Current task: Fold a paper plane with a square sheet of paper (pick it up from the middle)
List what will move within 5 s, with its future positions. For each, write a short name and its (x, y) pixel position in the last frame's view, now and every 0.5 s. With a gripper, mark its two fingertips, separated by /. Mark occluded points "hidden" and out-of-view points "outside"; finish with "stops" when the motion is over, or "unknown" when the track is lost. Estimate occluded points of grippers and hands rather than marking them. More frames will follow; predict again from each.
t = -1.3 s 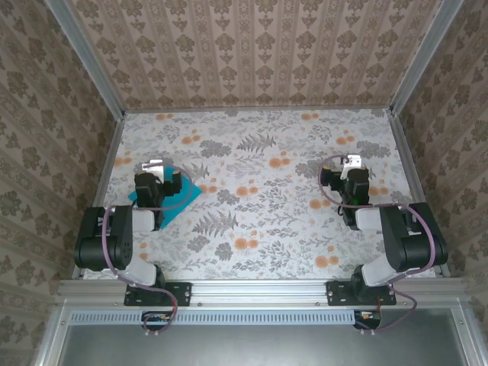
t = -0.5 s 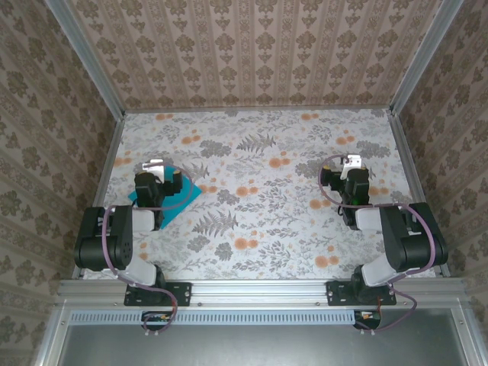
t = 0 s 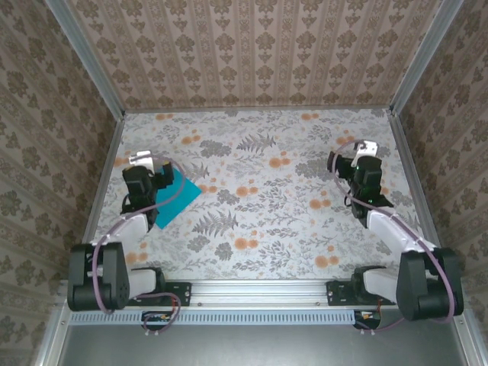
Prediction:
teal square sheet of paper: (165, 194) (166, 194) (166, 194) (170, 192) (194, 191) (206, 191) (220, 192) (252, 200) (263, 202) (270, 204) (270, 204)
robot's left gripper: (135, 168)/(163, 164) (127, 181)/(152, 168) (142, 191)/(162, 175) (167, 191)/(185, 176) (205, 189)/(222, 175) (174, 179)/(191, 161) (161, 189)/(179, 170) (162, 191)/(180, 173) (166, 192)/(183, 174) (168, 192)/(185, 174) (170, 193)/(187, 175)
robot's right gripper: (336, 153)/(364, 157) (283, 161)/(310, 161) (230, 190)/(254, 181) (232, 191)/(256, 182) (251, 191)/(274, 187) (224, 188)/(236, 187) (221, 192)/(233, 191) (265, 203)/(279, 204) (260, 193)/(286, 189) (261, 206)/(283, 196) (262, 209)/(281, 199)

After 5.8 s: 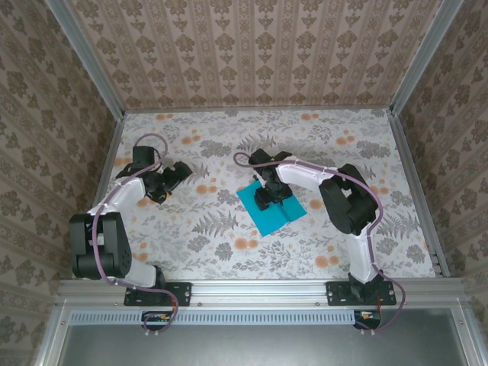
teal square sheet of paper: (271, 203) (258, 200) (254, 193) (255, 194) (253, 193) (255, 194) (258, 197) (263, 201) (264, 202) stops
robot's left gripper: (171, 192)/(188, 175) (187, 195)/(203, 179) (214, 197)/(225, 186) (231, 198)/(240, 188) (239, 195)/(246, 186) (243, 189)/(246, 184) (248, 189)/(248, 189) (252, 192)/(252, 192) (258, 194)/(258, 194) (255, 196)/(257, 194) (234, 189)/(246, 181)
robot's right gripper: (264, 207)/(279, 200) (257, 198)/(263, 199) (254, 190)/(260, 194) (255, 190)/(261, 194) (254, 187)/(259, 193) (256, 189)/(261, 195) (258, 192)/(265, 201) (266, 193)/(281, 202) (267, 198)/(279, 204) (270, 202)/(281, 207) (271, 203)/(281, 208)

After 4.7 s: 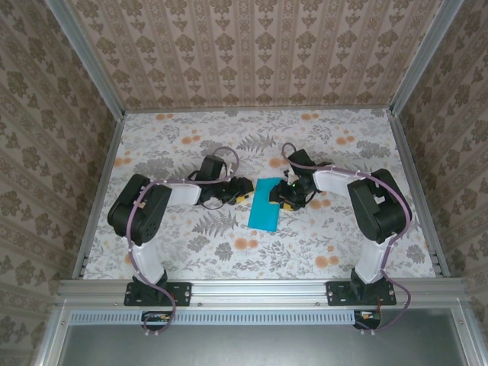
robot's left gripper: (247, 196)/(254, 191) (227, 187)/(241, 180) (218, 187)/(240, 182) (221, 187)/(242, 182) (227, 191)/(247, 186) (234, 194)/(249, 190) (241, 193)/(251, 191) (250, 196)/(255, 195) (254, 198)/(257, 197) (257, 200)/(259, 200) (258, 200)/(259, 200)

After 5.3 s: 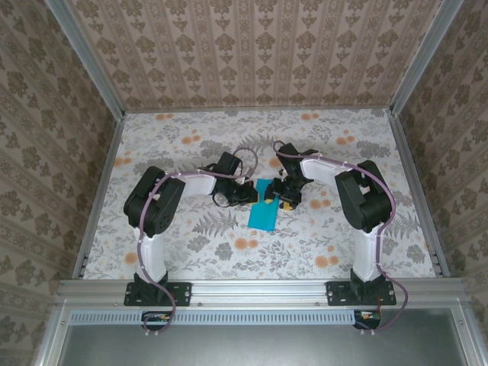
robot's right gripper: (269, 206)/(283, 211) (270, 203)/(285, 208) (271, 196)/(275, 197) (266, 203)/(266, 203) (273, 206)/(273, 206) (278, 201)/(278, 201) (268, 201)/(269, 201) (279, 197)/(279, 197) (269, 194)/(269, 195) (286, 181)/(286, 181) (275, 189)/(276, 189)

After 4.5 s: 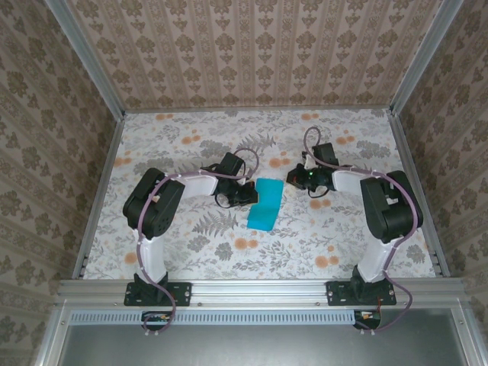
teal square sheet of paper: (266, 204) (266, 204) (266, 204) (266, 204) (266, 204) (266, 204) (266, 204) (266, 204) (263, 204) (255, 203) (251, 203)
robot's left gripper: (255, 204)/(255, 204) (255, 204)/(255, 204) (255, 204)/(255, 204) (255, 205)/(255, 205) (255, 205)/(255, 205) (255, 205)/(255, 205) (255, 205)/(255, 205) (255, 205)/(255, 205) (254, 203)/(255, 203) (243, 202)/(243, 202) (238, 188)/(242, 186)
robot's right gripper: (285, 181)/(286, 181) (276, 189)/(276, 189) (292, 177)/(292, 177) (270, 207)/(270, 207) (269, 213)/(269, 214) (277, 221)/(277, 221) (264, 214)/(264, 214) (268, 225)/(269, 225) (278, 225)/(278, 225) (262, 194)/(262, 194) (262, 196)/(263, 196)

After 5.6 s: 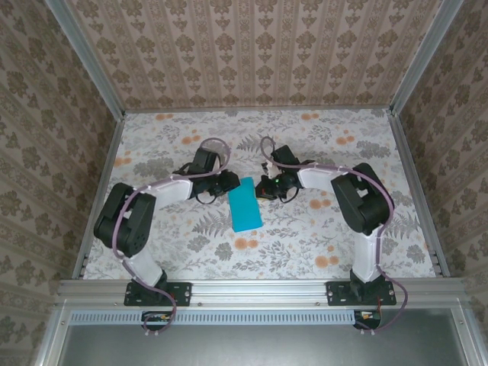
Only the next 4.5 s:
robot's left gripper: (234, 186)/(238, 184) (252, 186)/(252, 186) (252, 190)/(252, 190) (251, 191)/(251, 191) (251, 191)/(251, 191) (251, 190)/(251, 190) (250, 189)/(253, 188) (257, 191)/(258, 191) (253, 190)/(254, 190) (250, 185)/(250, 185)
robot's right gripper: (255, 197)/(256, 197) (258, 200)/(258, 200) (255, 202)/(255, 203) (255, 205)/(255, 205) (259, 218)/(259, 219) (264, 229)/(264, 229) (256, 211)/(257, 211) (257, 211)/(258, 212) stops

